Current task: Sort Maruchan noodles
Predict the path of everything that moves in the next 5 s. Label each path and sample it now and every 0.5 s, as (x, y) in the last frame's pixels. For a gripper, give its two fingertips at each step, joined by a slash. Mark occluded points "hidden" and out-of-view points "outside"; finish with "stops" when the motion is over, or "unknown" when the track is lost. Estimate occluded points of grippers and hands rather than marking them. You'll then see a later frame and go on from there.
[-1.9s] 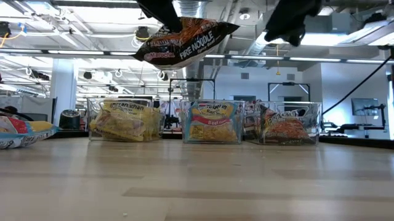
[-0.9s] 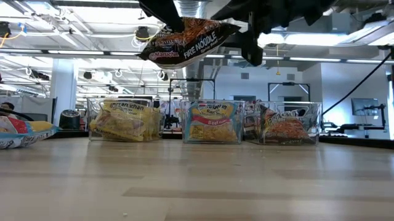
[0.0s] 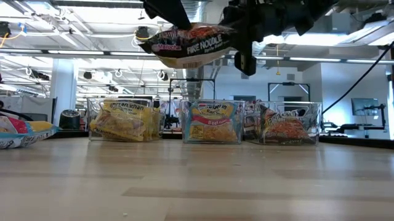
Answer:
black and orange Fire Noodle packet: (190, 45) (202, 65) (225, 70) (255, 64) (270, 68) (275, 83) (278, 101) (285, 115) (287, 114) stops
robot's left gripper: (190, 28)/(190, 28) (186, 34)/(186, 32) (180, 12)/(180, 7) (170, 0)/outside (168, 3)/outside stops
robot's right gripper: (205, 34)/(205, 40) (205, 34)/(205, 35) (228, 40)/(228, 41) (258, 35)/(258, 35) (276, 50)/(276, 50) (278, 64)/(278, 64) (277, 81)/(277, 81) (285, 98)/(285, 98) (291, 101)/(291, 101) (294, 100)/(294, 102) (286, 84)/(287, 86)

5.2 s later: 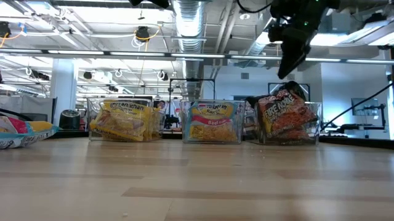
black and orange Fire Noodle packet: (284, 110) (286, 113) (288, 116) stops
blue and yellow beef ramen packet: (9, 132) (9, 132) (9, 132) (9, 132) (9, 132) (9, 132) (9, 132) (8, 132) (8, 132) (9, 132) (24, 133)
robot's left gripper: (167, 4)/outside (166, 5)/(166, 0) (165, 6)/(165, 1) (165, 6)/(164, 2) (163, 9)/(162, 5) (144, 19)/(143, 13) (67, 48)/(64, 45) (30, 82)/(25, 82) (4, 105)/(1, 103) outside (5, 133)/(4, 133)
robot's right gripper: (278, 76)/(280, 79) (286, 96)/(286, 98) (290, 100)/(292, 102) (290, 109)/(292, 110) (289, 94)/(292, 96) (288, 74)/(289, 77) (289, 75)/(289, 78) (289, 77)/(290, 80) (289, 77)/(290, 80) (289, 77)/(290, 80) (285, 75)/(286, 79)

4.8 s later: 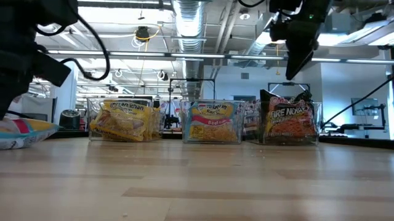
blue and yellow beef ramen packet: (10, 133) (46, 132) (97, 113) (116, 99) (126, 88) (130, 83) (130, 83) (129, 121) (128, 136) (128, 136) (135, 138)
robot's left gripper: outside (45, 123)/(45, 123) (100, 87)/(100, 87) (114, 76)/(114, 76) (126, 62)/(126, 62) (130, 57)/(130, 57) (134, 56)/(134, 56) (133, 56)/(133, 56) (138, 65)/(136, 56) (121, 95)/(117, 85) (130, 121)/(125, 120)
robot's right gripper: (286, 76)/(287, 79) (282, 73)/(285, 78) (283, 50)/(285, 62) outside/(247, 21) (200, 8)/(205, 38) (185, 46)/(194, 74) (177, 61)/(187, 87) (182, 72)/(192, 97) (187, 65)/(193, 92) stops

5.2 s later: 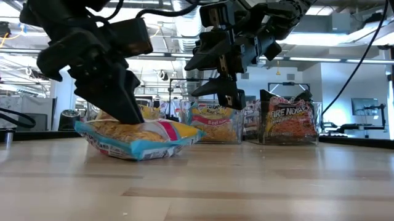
blue and yellow beef ramen packet: (139, 139) (144, 138) (153, 137) (162, 136) (166, 136) (170, 135) (170, 133) (170, 130) (183, 128) (196, 85) (204, 78)
robot's left gripper: (127, 139)/(121, 142) (124, 150)/(123, 150) (146, 139)/(146, 139) (159, 129)/(159, 129) (171, 125)/(171, 125) (173, 125)/(173, 125) (175, 124)/(175, 124) (177, 117)/(177, 117) (160, 69)/(160, 69) (147, 41)/(147, 41) (144, 45)/(144, 45)
robot's right gripper: (187, 64)/(194, 91) (187, 64)/(194, 91) (203, 85)/(213, 109) (202, 95)/(213, 118) (200, 101)/(212, 121) (200, 104)/(211, 123) (191, 124)/(204, 142) (199, 137)/(201, 140) (209, 122)/(209, 122) (214, 66)/(214, 67) (220, 56)/(221, 57)

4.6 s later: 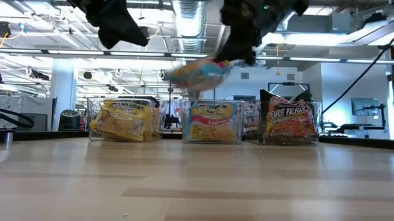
blue and yellow beef ramen packet: (198, 75) (205, 79) (212, 84) (216, 86) (213, 99) (214, 105) (214, 107) (215, 109) (214, 118) stops
robot's left gripper: (146, 42)/(146, 42) (144, 46)/(144, 46) (142, 48)/(142, 48) (141, 49)/(141, 49) (141, 49)/(141, 49) (140, 51)/(140, 51) (140, 51)/(140, 51) (140, 51)/(140, 51) (140, 51)/(140, 51) (140, 51)/(140, 51) (126, 39)/(126, 39)
robot's right gripper: (215, 59)/(215, 60) (222, 59)/(222, 59) (221, 66)/(221, 66) (224, 78)/(224, 77) (222, 95)/(222, 94) (226, 100)/(224, 99) (227, 90)/(225, 86) (215, 86)/(215, 84) (210, 105)/(210, 103) (208, 95)/(209, 94) (221, 44)/(222, 46)

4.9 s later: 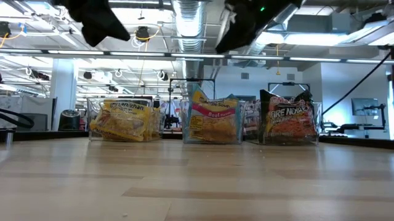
robot's left gripper: (131, 36)/(131, 36) (116, 39)/(116, 39) (86, 44)/(86, 44) (72, 46)/(72, 46) (67, 43)/(67, 43) (64, 41)/(64, 41) stops
robot's right gripper: (214, 51)/(215, 53) (240, 20)/(240, 24) (257, 30)/(255, 36) (276, 39)/(272, 45) (292, 50)/(289, 57) (300, 59)/(296, 65) (308, 76)/(304, 81) (311, 77)/(306, 82) stops

